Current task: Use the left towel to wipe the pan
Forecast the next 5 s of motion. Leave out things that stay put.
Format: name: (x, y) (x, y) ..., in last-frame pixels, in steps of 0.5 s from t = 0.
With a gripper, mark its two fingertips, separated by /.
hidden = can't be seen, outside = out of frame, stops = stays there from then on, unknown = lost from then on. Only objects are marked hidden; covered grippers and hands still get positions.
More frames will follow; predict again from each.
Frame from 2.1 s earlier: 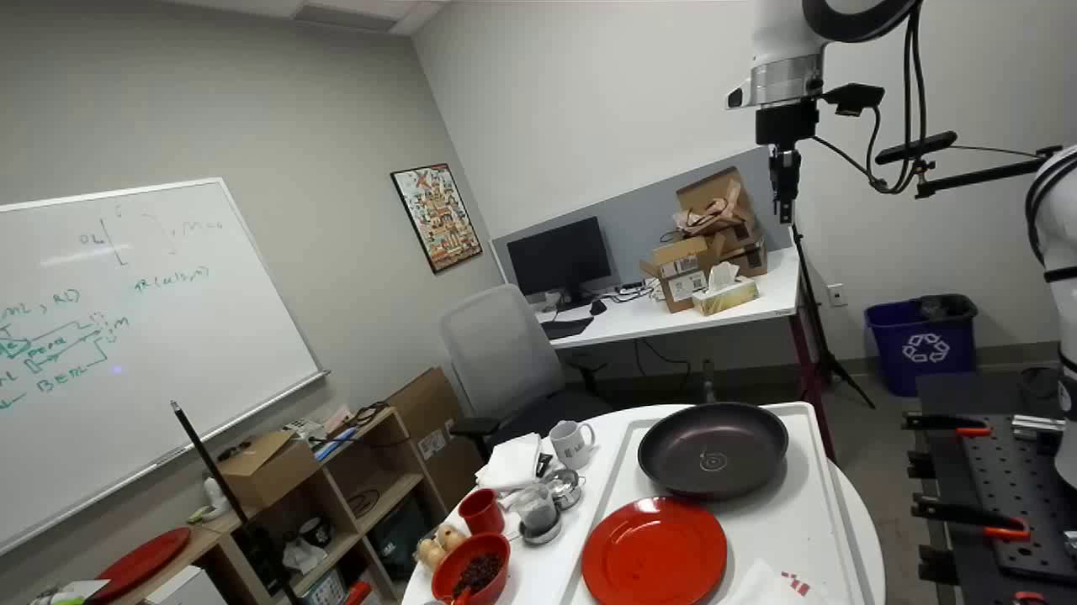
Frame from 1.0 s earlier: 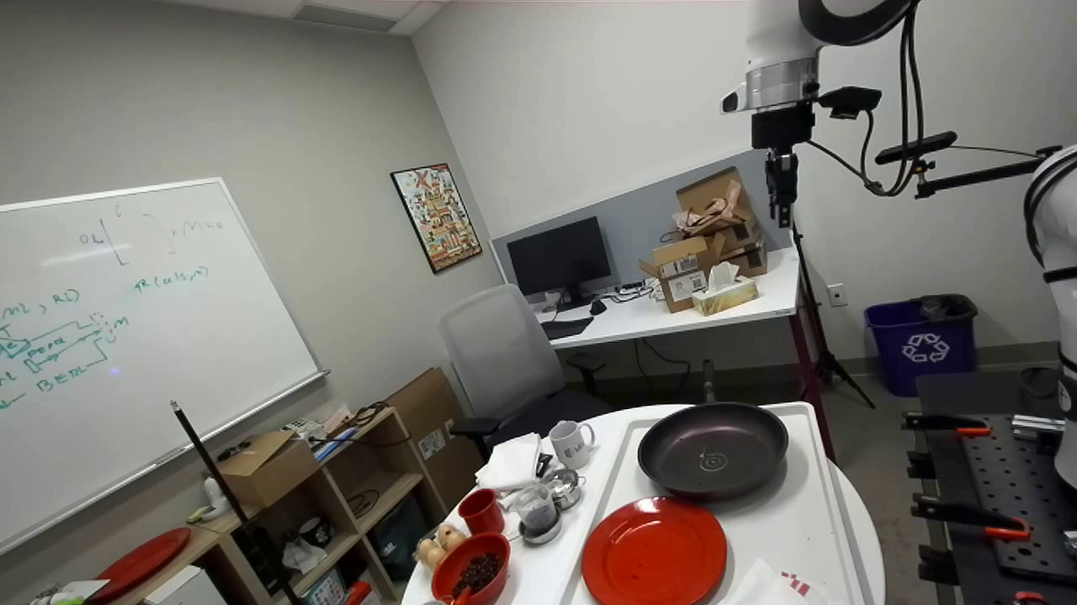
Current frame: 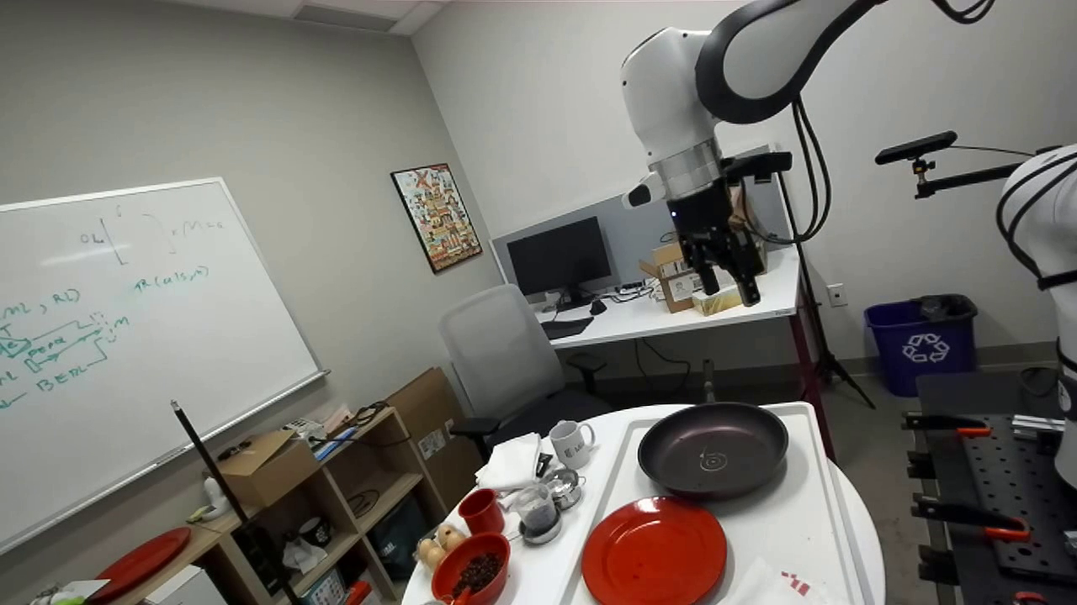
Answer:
gripper: (712, 292)/(748, 304) (689, 336)/(736, 341) (675, 387)/(720, 396) (680, 433)/(722, 446) (679, 432)/(722, 445) (691, 455)/(735, 468) (719, 506)/(770, 521) (747, 535)/(805, 553) (764, 563)/(826, 581) (748, 586)/(811, 602) (737, 593)/outside

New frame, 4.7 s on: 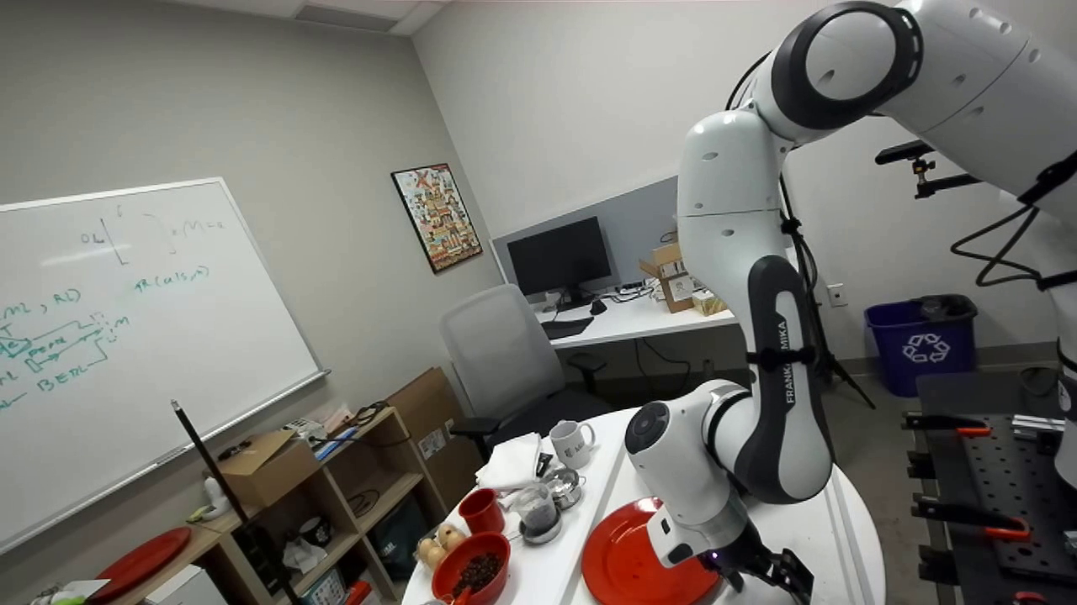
white towel with red stripes: (777, 593) (777, 593) (777, 593) (777, 596) (761, 598) (696, 580) (628, 489) (652, 446) (677, 404) (696, 393) (699, 398)
gripper: (739, 586)/(799, 602) (737, 598)/outside outside outside outside (690, 564)/(698, 568) (634, 471)/(639, 475) (639, 408)/(640, 411) (679, 380)/(679, 383) (710, 384)/(709, 387) (709, 388)/(708, 390)

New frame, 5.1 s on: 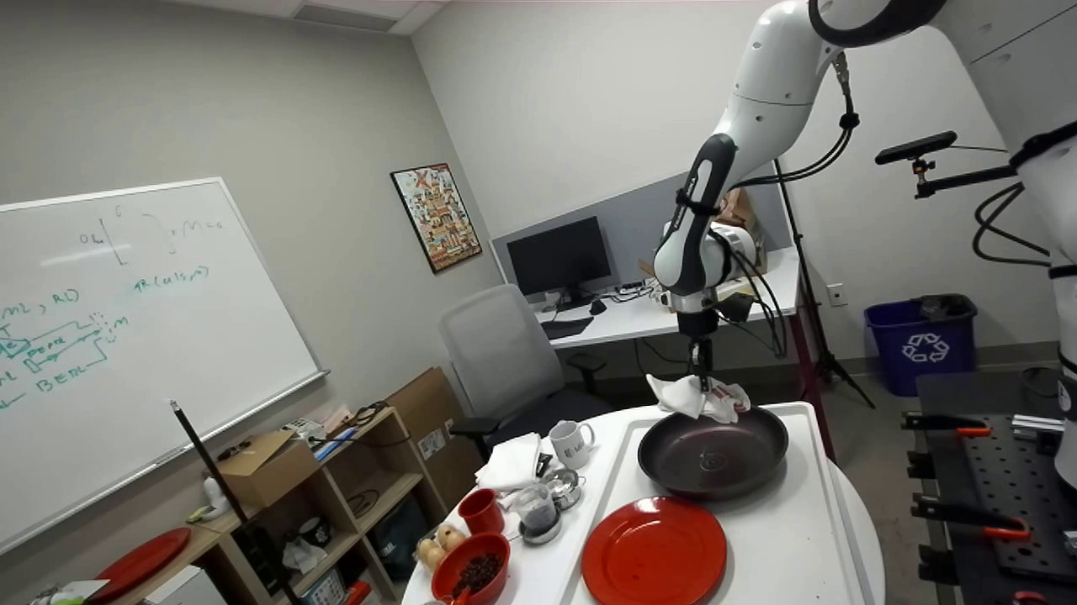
white towel with red stripes: (698, 398) (695, 423) (701, 431) (708, 437) (711, 449) (714, 461) (717, 474) (739, 460) (742, 459) (728, 465) (712, 472)
gripper: (707, 390)/(706, 392) (703, 412)/(702, 415) (714, 436)/(712, 439) (719, 427)/(717, 431) (706, 447)/(705, 450) (703, 478)/(703, 481) (734, 482)/(735, 486) (755, 459)/(757, 462) (760, 457)/(761, 461) (753, 473)/(755, 477) (725, 473)/(726, 476)

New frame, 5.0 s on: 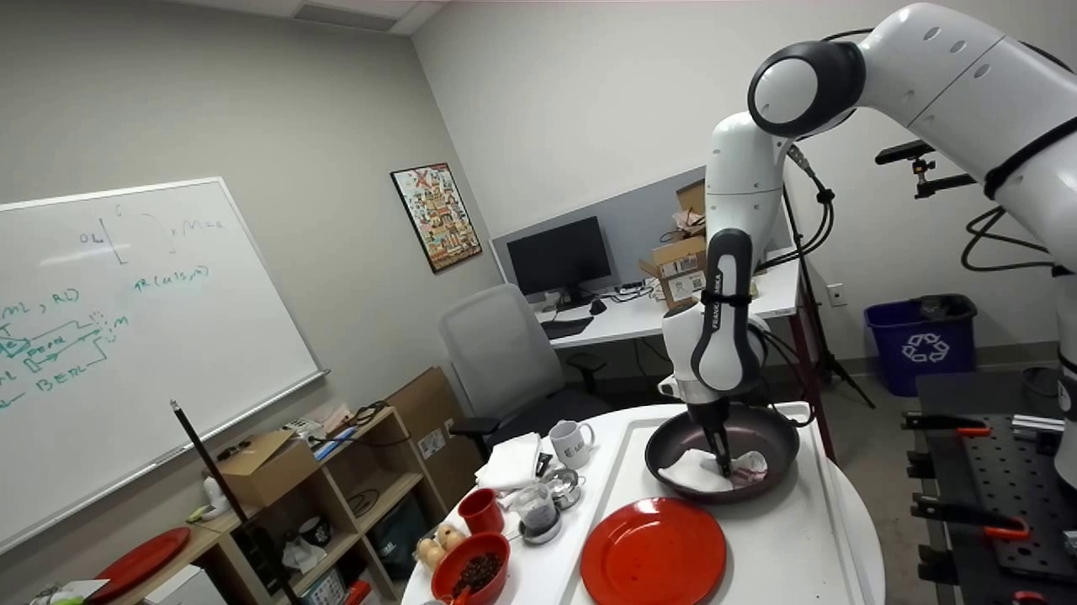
white towel with red stripes: (712, 472) (706, 460) (700, 447) (694, 440) (685, 445) (678, 454) (683, 468) (701, 473) (722, 470) (740, 464) (747, 454)
gripper: (725, 473)/(726, 476) (703, 441)/(703, 444) (707, 432)/(706, 434) (709, 438)/(707, 441) (698, 441)/(697, 444) (687, 455)/(686, 458) (691, 472)/(691, 476) (711, 482)/(712, 485) (737, 480)/(739, 483) (757, 470)/(758, 474) (763, 457)/(764, 460)

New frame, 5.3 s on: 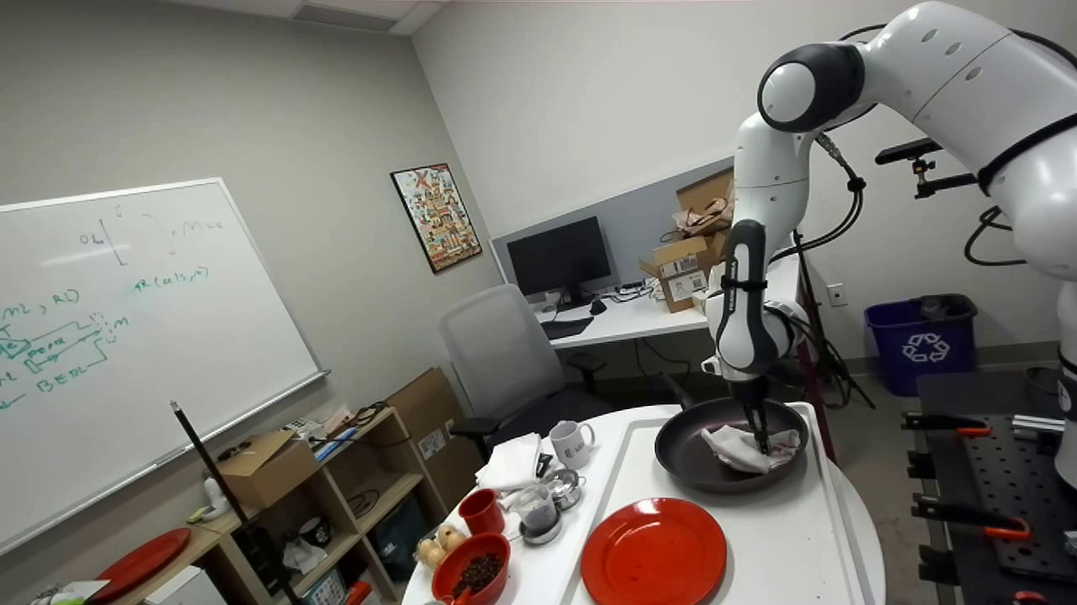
white towel with red stripes: (749, 449) (733, 440) (718, 431) (701, 421) (699, 437) (724, 477) (768, 518) (808, 537) (805, 545) (796, 548) (793, 549)
gripper: (763, 449)/(764, 452) (752, 434)/(752, 437) (733, 426)/(733, 430) (707, 412)/(707, 416) (705, 424)/(707, 428) (717, 465)/(720, 469) (766, 500)/(772, 504) (803, 505)/(811, 508) (788, 511)/(796, 513) (781, 515)/(789, 515) (774, 513)/(782, 513)

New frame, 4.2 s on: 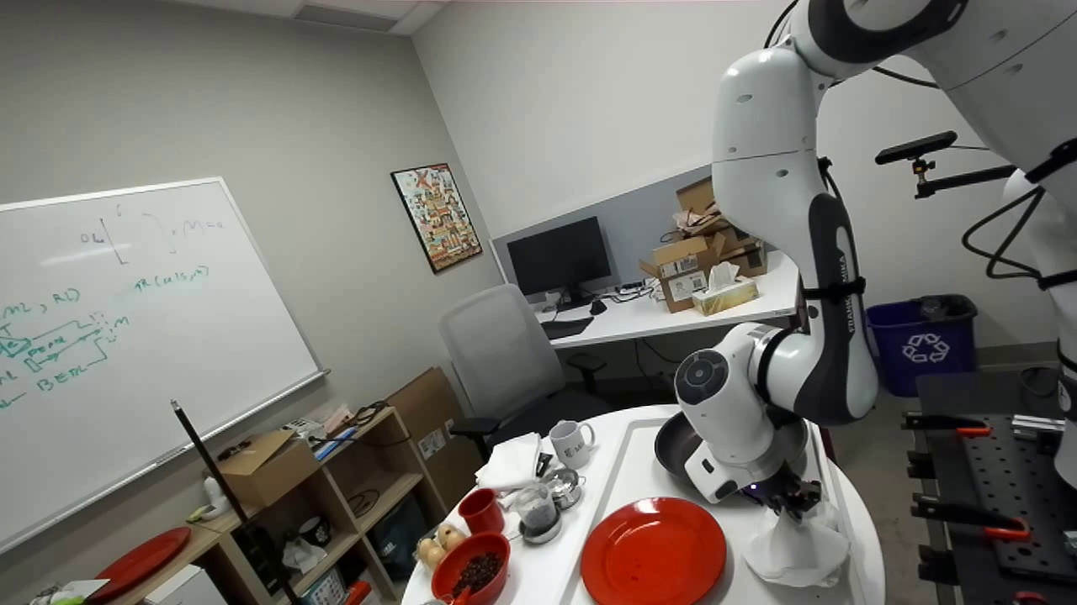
gripper: (783, 516)/(791, 517) (778, 513)/(786, 513) (775, 514)/(782, 513) (780, 522)/(788, 521) (777, 539)/(784, 537) (776, 544)/(784, 542) (768, 550)/(796, 542) (753, 550)/(807, 535) (749, 548)/(804, 534) (729, 521)/(788, 522) (715, 471)/(767, 488)

